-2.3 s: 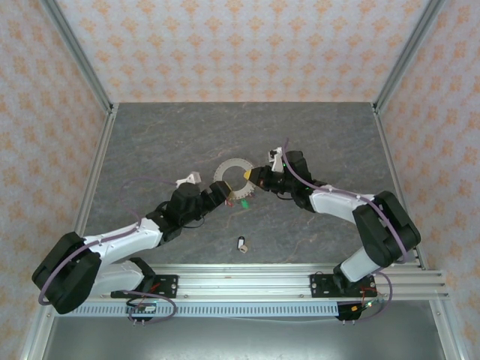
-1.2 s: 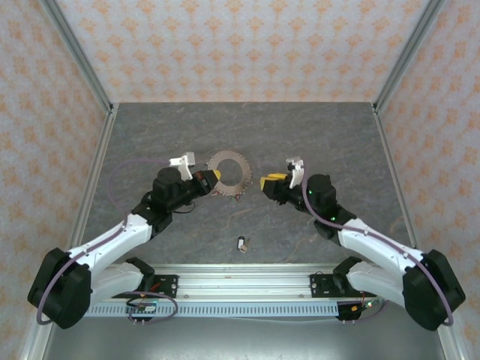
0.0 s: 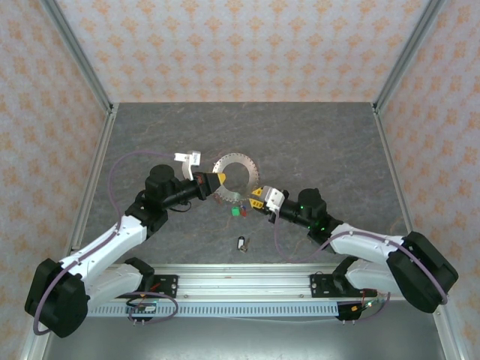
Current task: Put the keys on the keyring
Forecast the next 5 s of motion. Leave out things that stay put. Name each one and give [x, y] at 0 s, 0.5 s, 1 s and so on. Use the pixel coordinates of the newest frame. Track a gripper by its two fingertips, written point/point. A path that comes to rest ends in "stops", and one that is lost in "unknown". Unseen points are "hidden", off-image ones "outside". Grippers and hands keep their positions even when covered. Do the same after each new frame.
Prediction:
metal keyring disc with coloured key tags: [236, 178] [236, 177] [236, 176] [235, 175] [235, 175] [235, 175] [235, 175] [235, 175] [232, 177] [226, 191] [222, 202]
robot's left gripper: [223, 175]/[224, 175] [223, 175]/[224, 175] [223, 174]/[223, 174] [223, 174]/[223, 174] [223, 174]/[223, 174] [223, 173]/[223, 173] [223, 173]/[223, 173] [222, 173]/[223, 173] [219, 174]/[220, 174] [210, 198]/[215, 196] [196, 203]/[207, 199]
robot's right gripper: [251, 199]/[253, 194] [250, 200]/[252, 195] [250, 201]/[253, 196] [249, 198]/[252, 194] [247, 200]/[250, 195] [248, 199]/[250, 194] [249, 198]/[251, 194] [249, 196]/[250, 193] [251, 194]/[251, 194] [246, 205]/[246, 205] [241, 207]/[241, 207]

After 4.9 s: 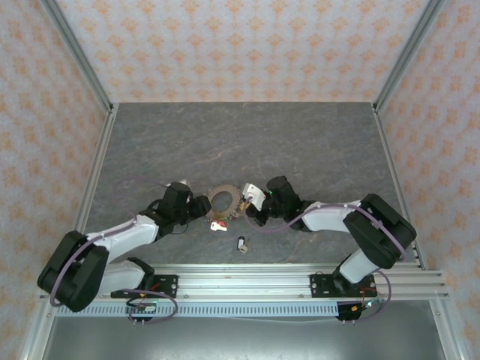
key with black tag: [242, 245] [242, 245] [242, 245] [242, 245] [242, 245] [242, 245] [242, 245] [240, 245] [239, 245] [238, 239] [239, 214]
robot's left gripper: [197, 208]/[208, 203] [211, 192]/[221, 198] [230, 198]/[234, 205] [237, 201]/[238, 205] [239, 204]/[239, 204] [230, 193]/[230, 193] [224, 191]/[224, 191] [223, 190]/[223, 190] [223, 190]/[223, 190] [224, 190]/[224, 190] [228, 198]/[228, 198]
robot's right gripper: [242, 207]/[242, 207] [240, 204]/[240, 204] [239, 204]/[239, 204] [240, 205]/[240, 205] [241, 206]/[241, 204] [245, 218]/[247, 212] [242, 250]/[245, 243] [240, 252]/[242, 244] [238, 251]/[240, 243] [239, 247]/[239, 247] [249, 207]/[249, 207]

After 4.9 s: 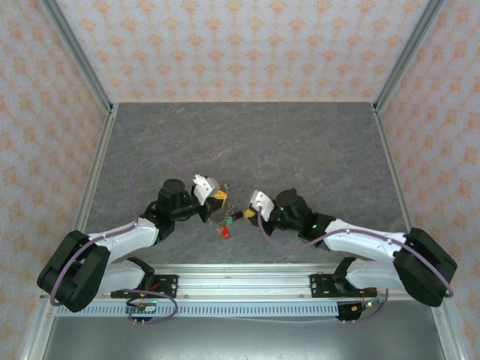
key with black tag: [239, 215] [239, 207] [238, 205] [236, 204] [236, 204] [237, 203] [242, 200] [239, 202] stops
robot's right gripper: [247, 214]/[247, 214] [242, 203]/[242, 203] [237, 202]/[237, 202] [238, 200]/[238, 200] [237, 199]/[237, 199] [236, 196]/[236, 196] [243, 195]/[243, 195] [239, 200]/[239, 200] [237, 197]/[237, 197] [235, 195]/[235, 195] [240, 193]/[240, 193]

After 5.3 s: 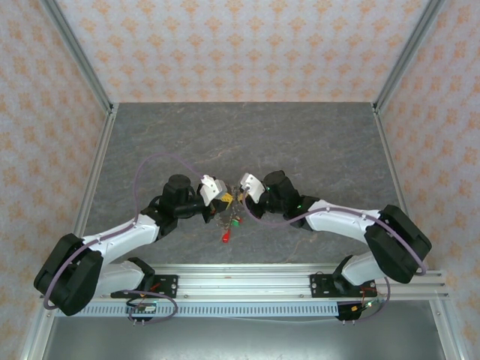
metal keyring disc with coloured key tags: [225, 205] [225, 205] [221, 206] [210, 205] [200, 203] [202, 205] [213, 208] [218, 209] stops
key with black tag: [239, 202] [241, 201] [240, 204] [236, 210] [234, 212] [234, 212] [244, 211] [248, 223] [252, 227] [252, 226] [251, 219]
robot's left gripper: [232, 199]/[232, 199] [232, 198]/[232, 198] [223, 203]/[223, 203] [203, 195]/[203, 195] [201, 197]/[201, 197] [203, 199]/[203, 199] [217, 202]/[217, 202] [225, 203]/[225, 203] stops
robot's right gripper: [241, 198]/[241, 198] [242, 196]/[242, 196] [244, 204]/[246, 201] [238, 206]/[242, 201] [231, 203]/[235, 199] [234, 204]/[234, 204] [245, 202]/[245, 202] [248, 215]/[248, 215] [251, 218]/[254, 215] stops

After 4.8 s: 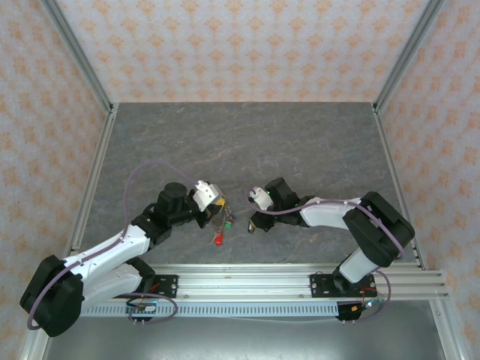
metal keyring disc with coloured key tags: [217, 208] [219, 208] [222, 209] [226, 210] [228, 211] [227, 211] [228, 211] [229, 210] [231, 210] [235, 209] [250, 215]
key with black tag: [251, 226] [251, 208] [246, 206] [241, 209] [237, 210] [237, 210] [238, 210] [240, 211] [243, 212] [245, 211] [268, 220]
robot's left gripper: [224, 201]/[224, 201] [225, 202]/[225, 202] [232, 207]/[232, 207] [234, 207]/[234, 207] [235, 206]/[235, 206] [234, 206]/[234, 206] [235, 206]/[235, 206] [235, 206]/[235, 206] [238, 206]/[238, 206] [243, 204]/[243, 204] [275, 215]/[275, 215]
robot's right gripper: [253, 220]/[254, 218] [252, 214]/[252, 214] [249, 206]/[249, 206] [240, 207]/[240, 207] [237, 204]/[237, 204] [240, 203]/[240, 203] [242, 206]/[243, 204] [252, 202]/[254, 199] [240, 207]/[240, 207] [254, 200]/[259, 195] [297, 188]/[310, 189]

